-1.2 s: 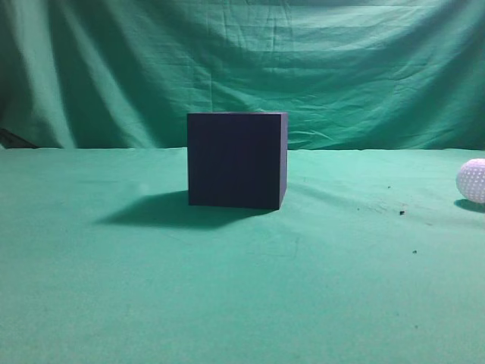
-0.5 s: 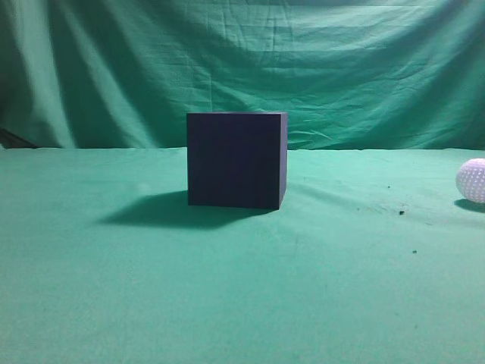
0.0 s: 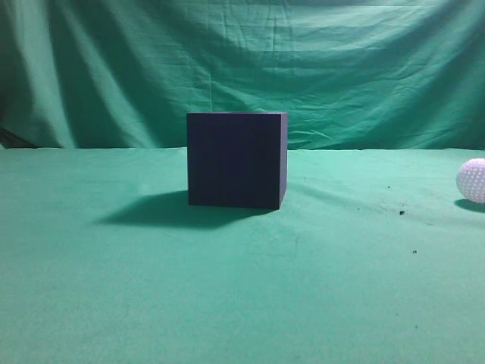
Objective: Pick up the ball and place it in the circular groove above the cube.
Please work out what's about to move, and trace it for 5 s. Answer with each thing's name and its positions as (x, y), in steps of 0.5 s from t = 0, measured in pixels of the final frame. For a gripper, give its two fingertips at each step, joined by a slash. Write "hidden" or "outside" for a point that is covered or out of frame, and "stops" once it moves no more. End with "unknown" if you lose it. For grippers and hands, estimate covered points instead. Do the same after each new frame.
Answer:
white dimpled ball: (478, 180) (478, 180) (478, 180) (478, 180) (478, 180) (477, 179) (443, 134) (409, 90) (353, 83) (284, 97) (242, 107)
robot's right gripper: outside outside outside outside outside (467, 153)/outside (442, 190)/outside (435, 164)/(466, 163) (262, 41)/(291, 46) (235, 101)/(263, 103) (214, 87)/(262, 93)

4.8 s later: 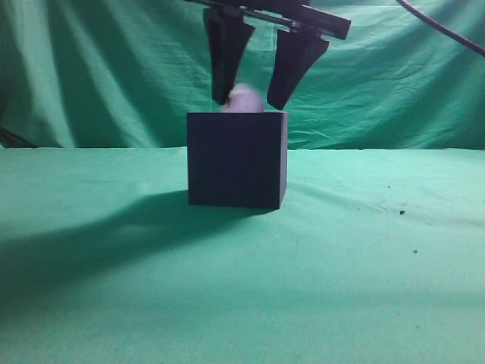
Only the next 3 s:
robot's right gripper: (227, 102)/(265, 105) (239, 22)/(252, 25) outside outside stops

